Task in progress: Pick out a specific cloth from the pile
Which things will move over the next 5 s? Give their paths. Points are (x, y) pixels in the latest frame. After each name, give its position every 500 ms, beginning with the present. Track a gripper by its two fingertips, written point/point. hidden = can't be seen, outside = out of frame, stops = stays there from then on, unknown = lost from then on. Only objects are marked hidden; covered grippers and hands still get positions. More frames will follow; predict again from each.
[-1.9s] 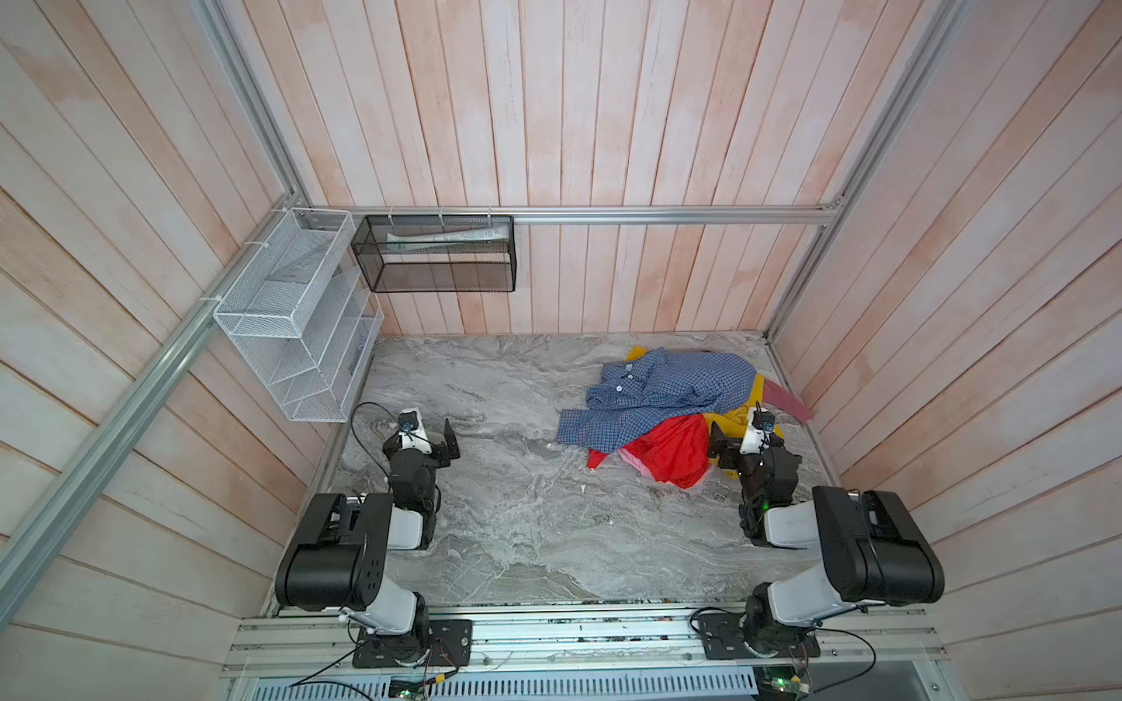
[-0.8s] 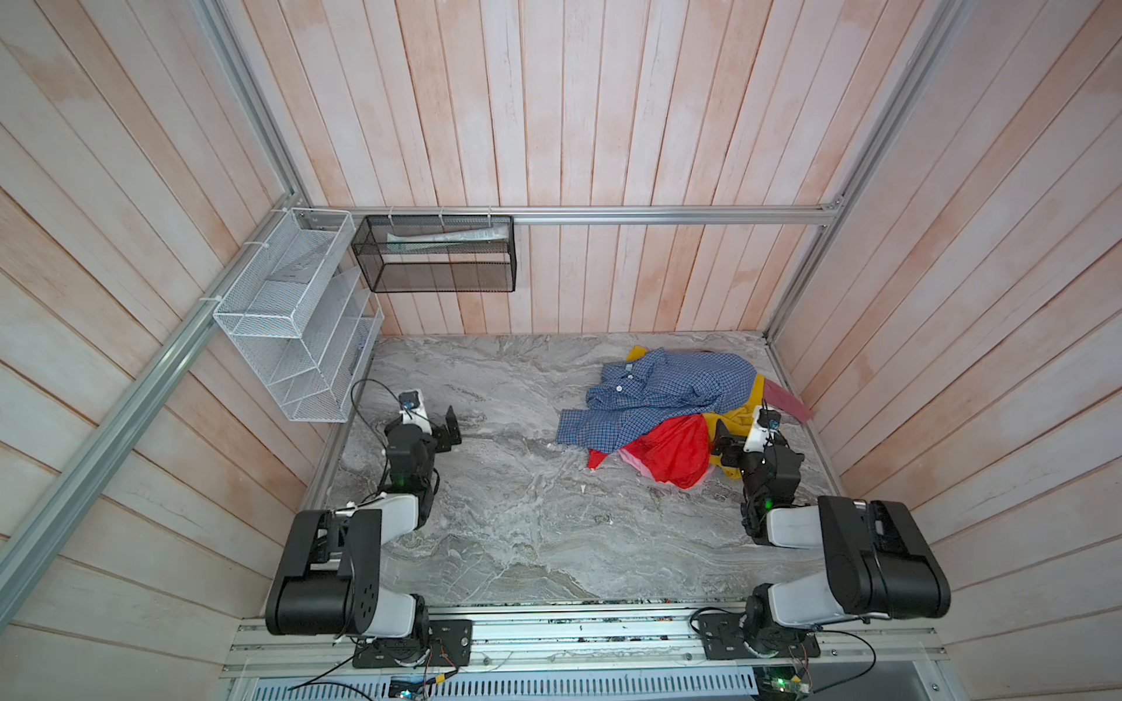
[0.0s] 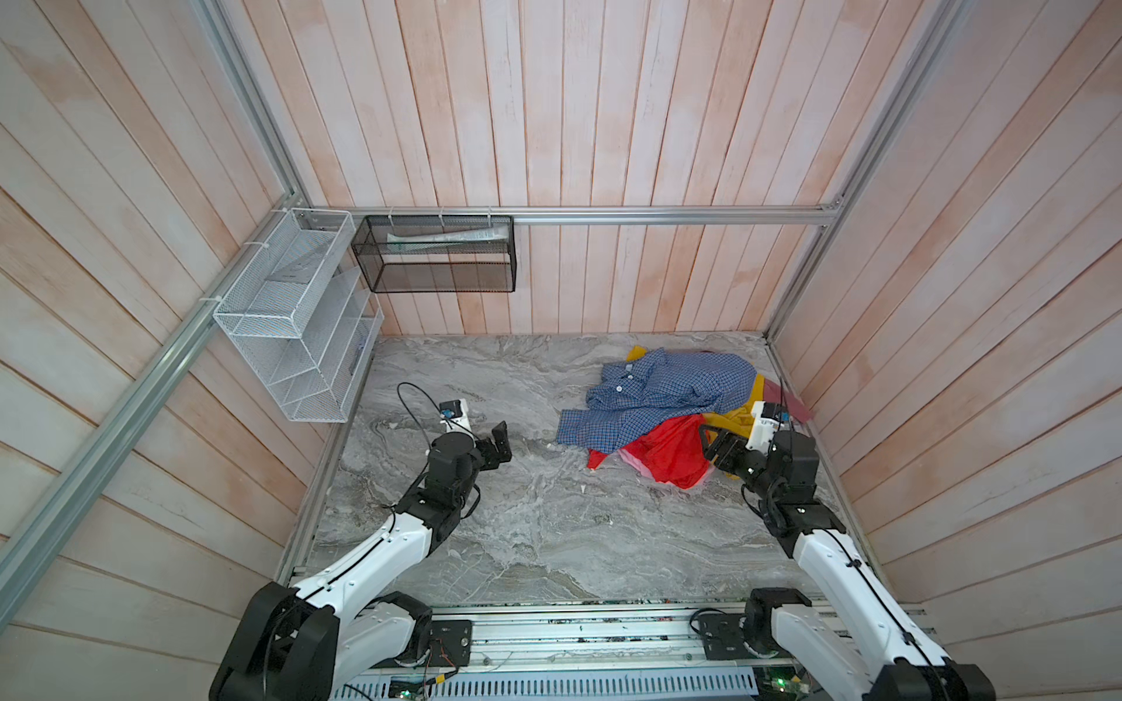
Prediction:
red cloth: (664, 447) (664, 447) (664, 447) (666, 443) (662, 438) (659, 434) (662, 432) (673, 433) (672, 437) (659, 439) (635, 443)
left gripper: (465, 421)/(505, 421) (491, 422)/(529, 424) (491, 422)/(529, 424) (492, 421)/(531, 423) (509, 418)/(545, 421) (578, 414)/(607, 425) (640, 421)/(661, 436) (669, 422)/(680, 432) (668, 421)/(675, 426) (658, 422)/(665, 428) (638, 412)/(645, 419)
right gripper: (701, 426)/(733, 431) (680, 461)/(698, 457) (670, 466)/(681, 463) (671, 457)/(678, 455) (673, 437)/(680, 438) (673, 424)/(680, 426) (673, 421)/(680, 424) (676, 418)/(684, 426) (690, 414)/(706, 412) (687, 418)/(709, 419) (686, 421)/(712, 424)

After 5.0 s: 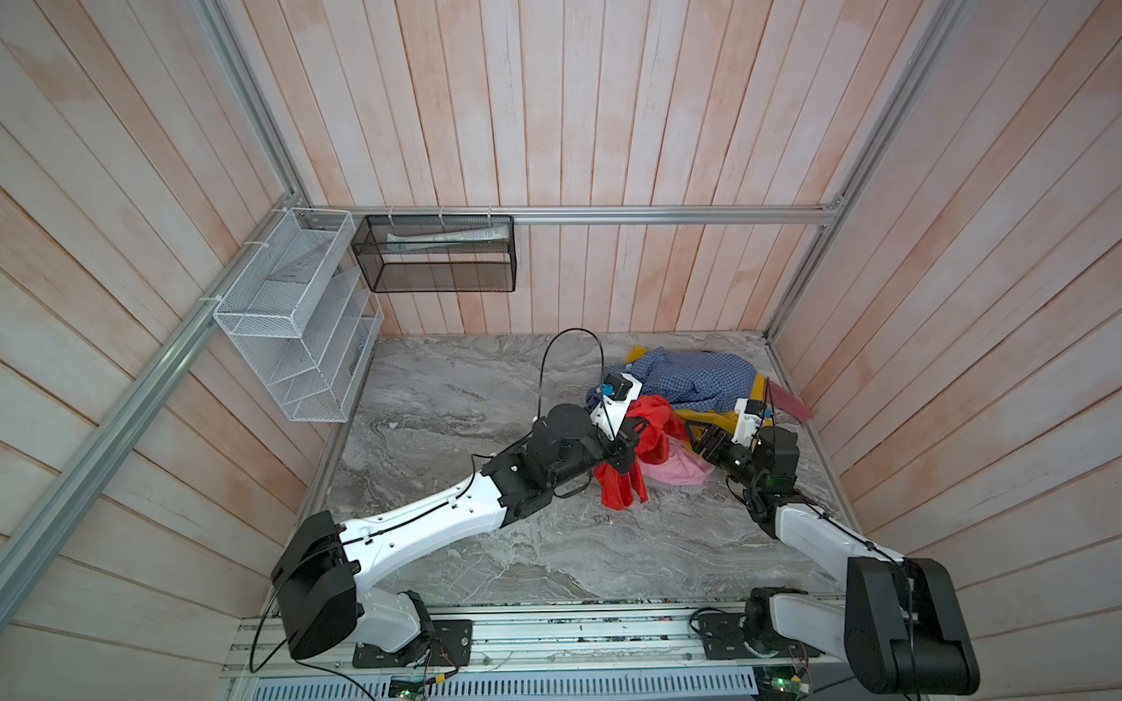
red cloth: (636, 443) (617, 443) (587, 447) (550, 407) (500, 404) (474, 426) (480, 439) (485, 444) stops
left gripper: (640, 414)/(647, 421) (606, 383)/(614, 390) (572, 352)/(580, 359) (524, 327)/(534, 332) (474, 321)/(485, 324) (466, 344)/(476, 346) (483, 375)/(493, 376) (482, 402)/(494, 405) (477, 421)/(491, 426) (478, 419)/(500, 426) (501, 429)/(524, 443)

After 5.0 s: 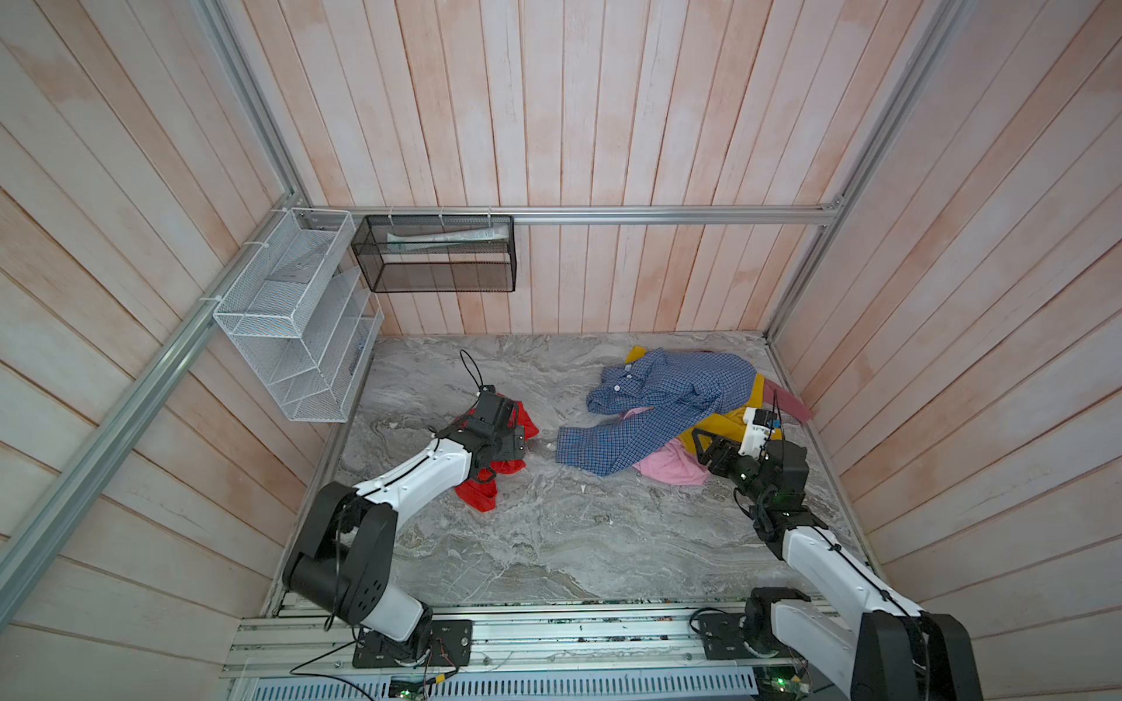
red cloth: (487, 447) (489, 438) (486, 435) (480, 393) (456, 362) (448, 385) (452, 412) stops
left gripper: (501, 429)/(524, 443) (515, 433)/(531, 449) (505, 426)/(514, 433) (473, 373)/(484, 375) (451, 350)/(462, 351) (456, 371)/(467, 373) (465, 397)/(480, 403) (459, 395)/(489, 403) (432, 400)/(473, 406) (398, 418)/(448, 413) (392, 432)/(444, 423)
right gripper: (692, 429)/(721, 433) (694, 431)/(722, 435) (696, 433)/(724, 436) (698, 431)/(726, 435) (698, 430)/(726, 435) (699, 431)/(728, 435) (700, 432)/(730, 435) (704, 422)/(737, 429) (710, 421)/(748, 425) (705, 417)/(750, 418) (711, 422)/(759, 423)

